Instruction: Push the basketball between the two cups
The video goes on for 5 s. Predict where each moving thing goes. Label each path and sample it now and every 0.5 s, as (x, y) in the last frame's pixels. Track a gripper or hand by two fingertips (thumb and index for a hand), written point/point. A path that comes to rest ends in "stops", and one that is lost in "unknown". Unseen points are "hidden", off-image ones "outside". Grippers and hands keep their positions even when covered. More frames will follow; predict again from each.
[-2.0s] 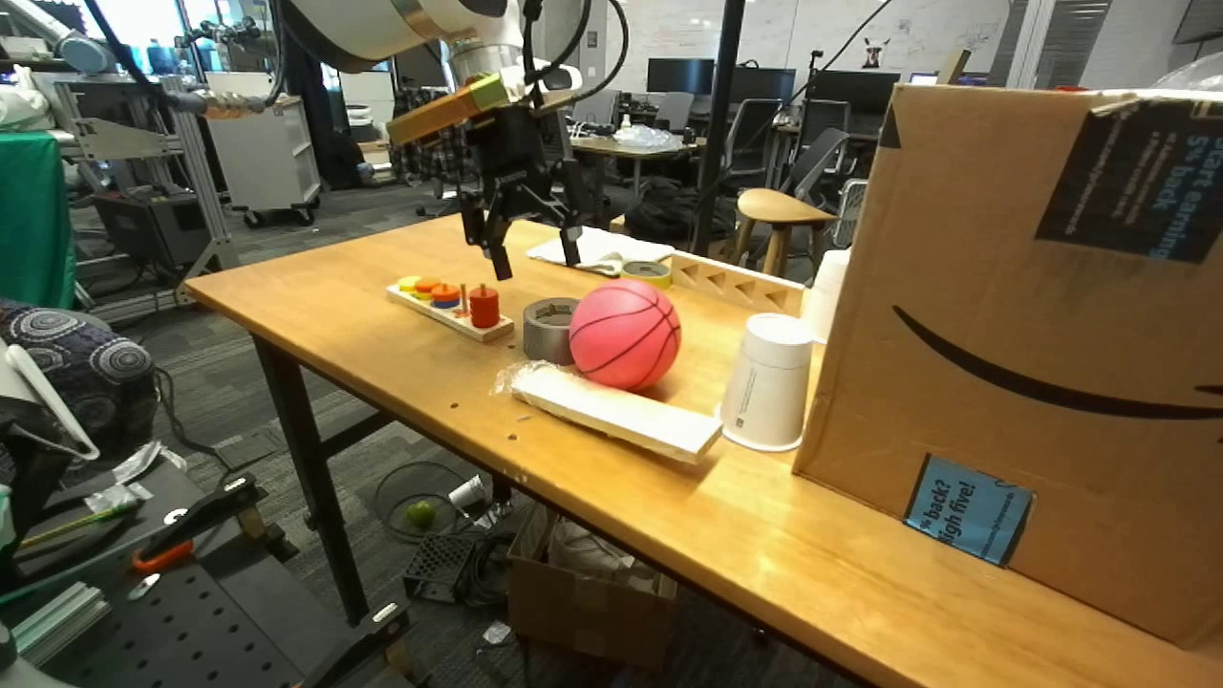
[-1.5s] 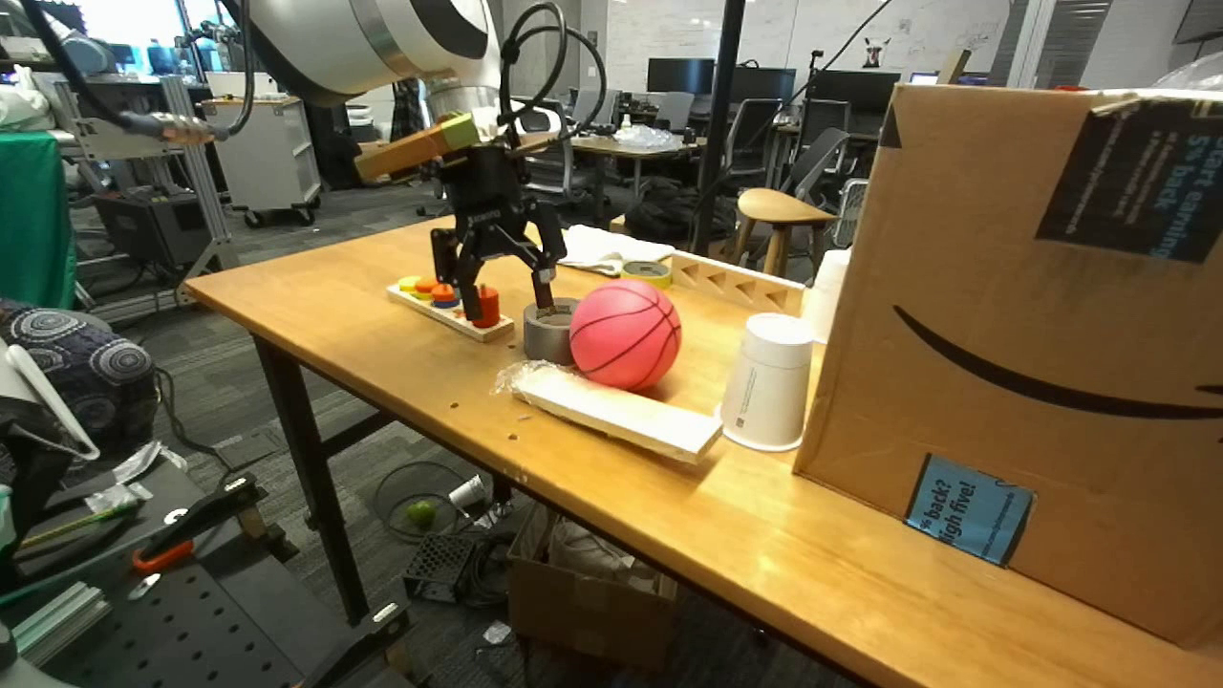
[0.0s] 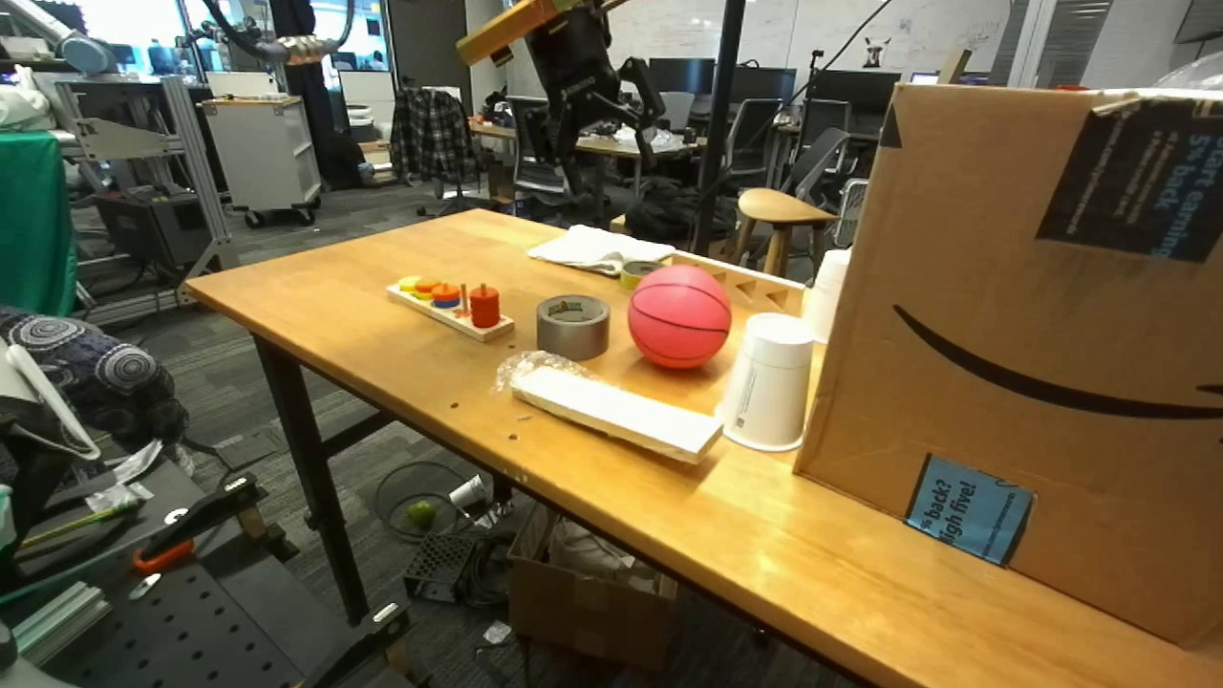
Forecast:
pink basketball: (678, 317) (651, 329) (630, 338) (626, 336) (630, 336) (648, 330) (653, 327) (640, 331) (628, 335) stops
human hand: outside outside outside outside (73, 309)/(66, 319) (100, 317)/(92, 326) (118, 322)/(108, 332) (123, 324)/(113, 334) stops
gripper: (650, 168)/(584, 194) (564, 248)/(496, 270) (518, 302)/(450, 316) (530, 312)/(463, 324) (579, 312)/(513, 321) (623, 288)/(560, 297) (648, 244)/(585, 256) (650, 235)/(584, 248) (660, 247)/(589, 259) (637, 299)/(565, 304) (631, 309)/(559, 313)

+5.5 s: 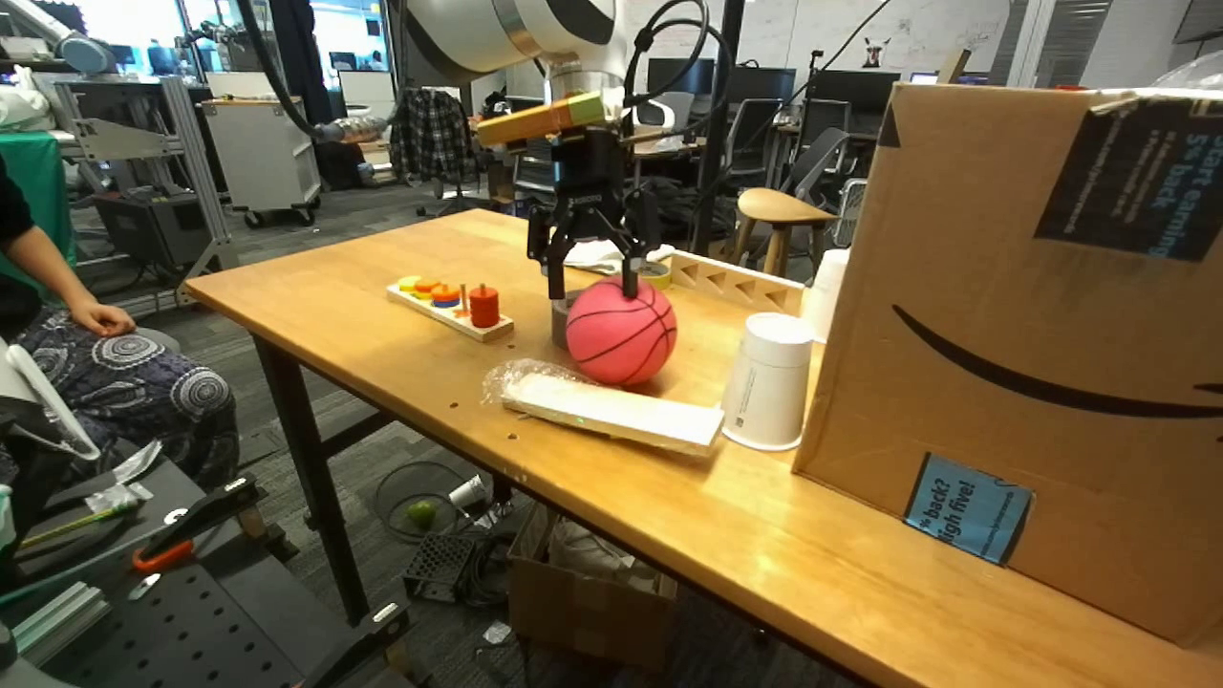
pink basketball: (621, 333) (627, 322) (629, 315) (603, 323) (596, 321) (596, 325) stops
gray duct tape roll: (587, 321) (573, 312) (562, 304) stops
gripper: (629, 297)/(561, 301) (639, 261)/(576, 268) (656, 254)/(596, 262) (653, 254)/(595, 262) (650, 244)/(590, 253) (636, 244)/(573, 253) (626, 259)/(557, 267) (585, 300)/(517, 303) (537, 304)/(472, 308) (500, 304)/(438, 305) (502, 310)/(441, 310)

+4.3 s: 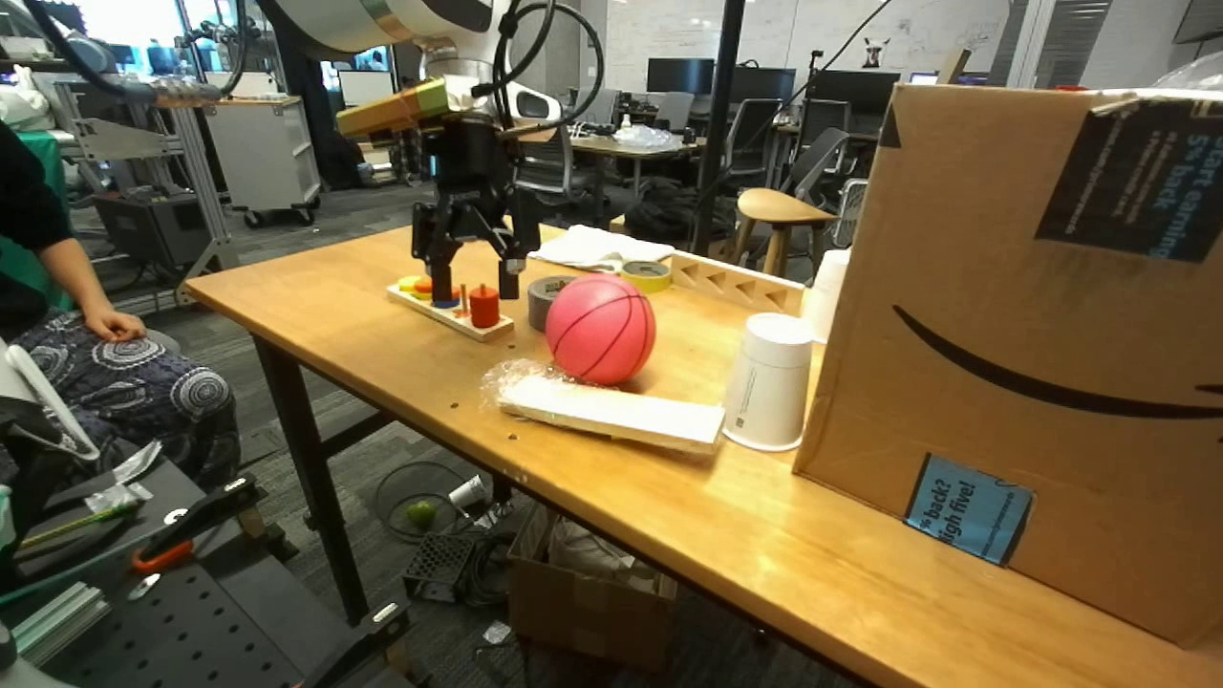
pink basketball: (600, 331) (602, 330) (604, 329) (613, 327) (650, 319) (665, 330) (652, 337) (611, 334) (592, 333) (615, 336) (613, 336)
gripper: (509, 299)/(447, 302) (497, 311)/(435, 311) (523, 301)/(463, 301) (575, 304)/(514, 303) (634, 283)/(571, 289) (679, 238)/(615, 253) (663, 256)/(598, 269) (632, 243)/(566, 258) (606, 248)/(538, 265) (559, 274)/(492, 288) (495, 313)/(432, 315)

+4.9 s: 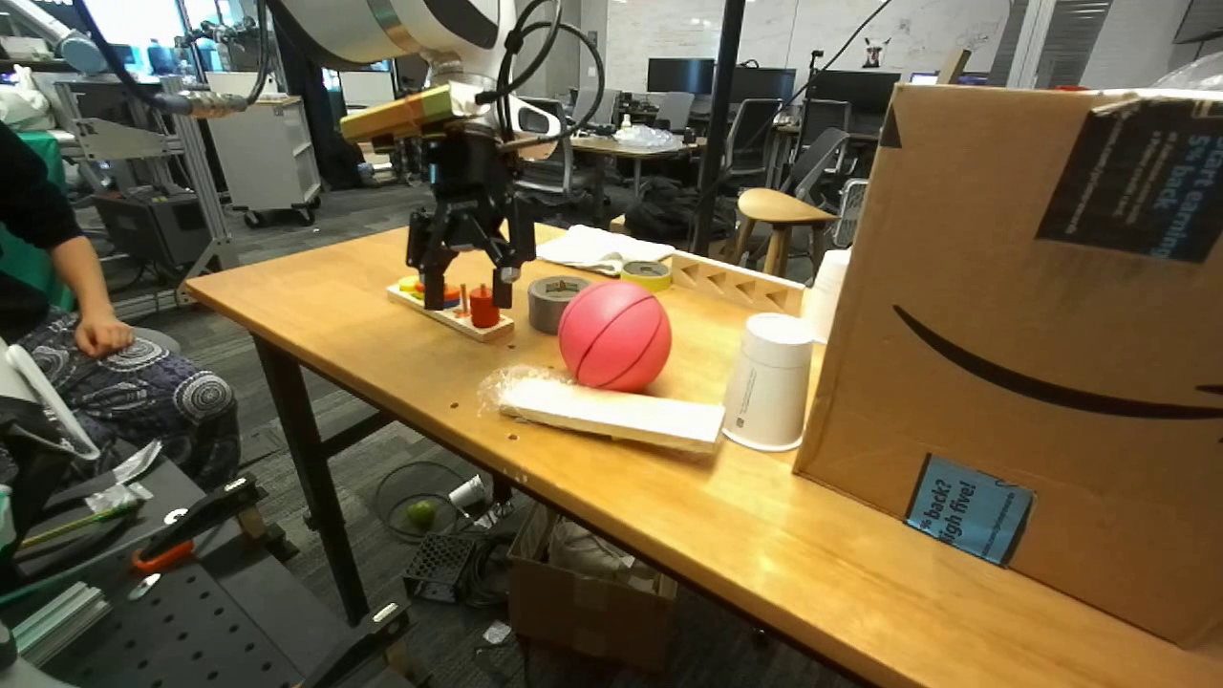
pink basketball: (613, 336) (610, 336) (613, 336) (635, 331) (625, 334) (601, 334) (609, 336) (613, 338) (613, 340) (632, 339) (671, 332)
gripper: (502, 308)/(438, 311) (476, 346)/(415, 339) (494, 382)/(434, 369) (566, 317)/(503, 312) (598, 298)/(537, 295) (600, 302)/(539, 298) (586, 305)/(524, 301) (551, 325)/(488, 320) (543, 345)/(480, 337) (567, 324)/(503, 321) (648, 243)/(583, 252)

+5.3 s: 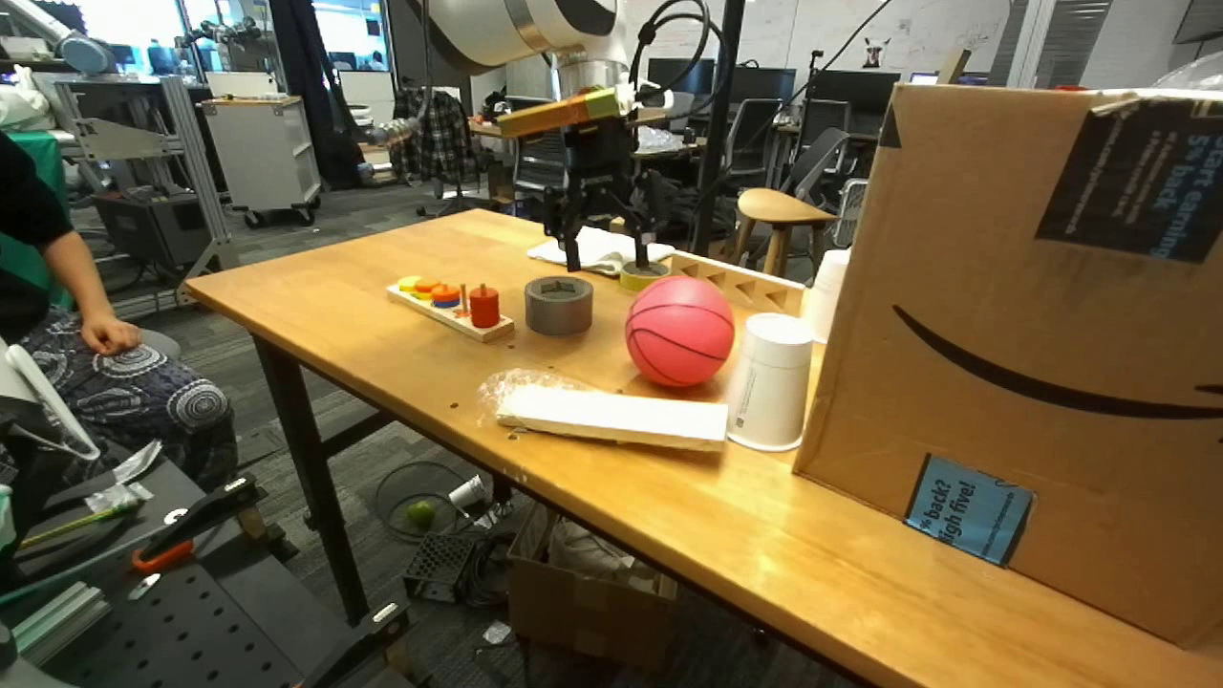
pink basketball: (680, 331) (660, 335) (641, 340) (628, 342) (625, 341) (616, 339) (606, 340) stops
gripper: (642, 268)/(578, 273) (613, 299)/(548, 302) (596, 301)/(530, 304) (585, 307)/(520, 309) (583, 305)/(518, 306) (606, 294)/(543, 297) (602, 310)/(539, 311) (586, 306)/(522, 306) (575, 304)/(511, 305) (573, 261)/(510, 265) (563, 256)/(501, 262)

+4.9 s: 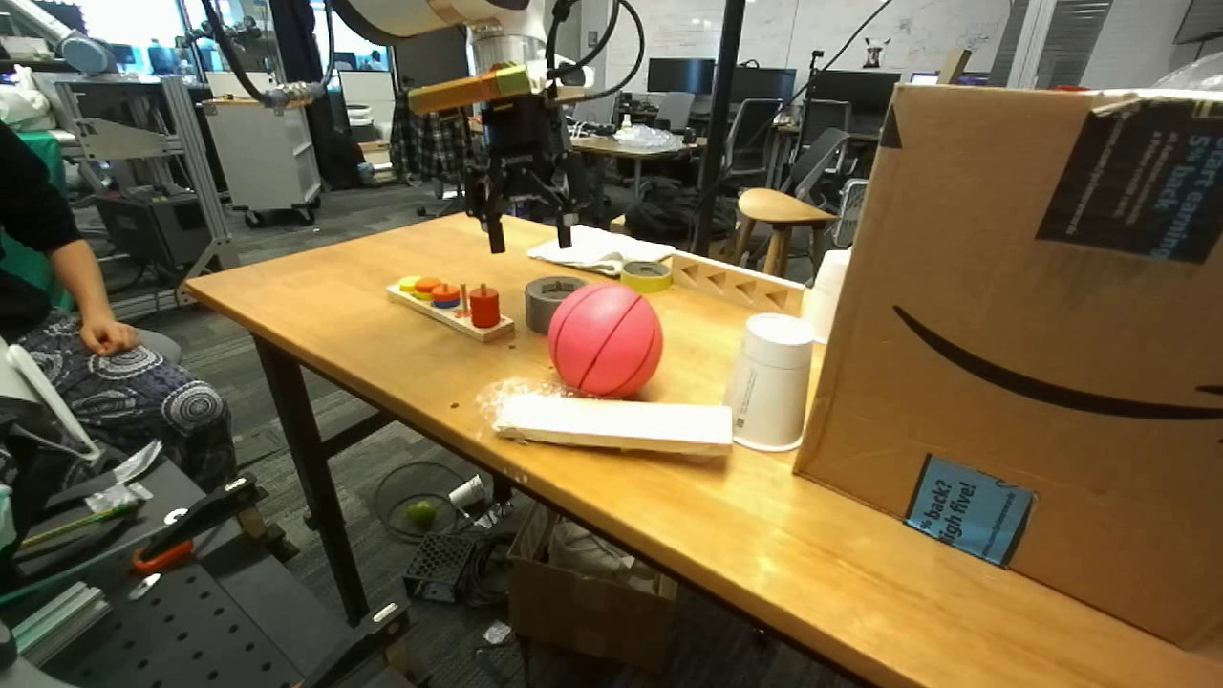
pink basketball: (606, 340) (597, 342) (601, 341) (599, 344) (602, 342) (618, 330) (634, 317) (627, 316) (612, 318) (598, 322) (589, 342)
human hand: (136, 338)/(124, 348) (137, 338)/(126, 350) (138, 338)/(126, 350) (139, 338)/(127, 349) (143, 334)/(131, 344) (137, 333)/(126, 342) (131, 331)/(120, 341) (119, 332)/(106, 342) (104, 333)/(90, 344) (91, 334)/(75, 346) (96, 334)/(80, 346)
gripper: (565, 250)/(502, 255) (557, 292)/(495, 294) (551, 298)/(490, 300) (546, 319)/(485, 319) (550, 317)/(489, 316) (595, 287)/(533, 288) (629, 292)/(570, 290) (611, 300)/(552, 298) (575, 302)/(515, 298) (555, 291)/(494, 288) (543, 292)/(481, 288)

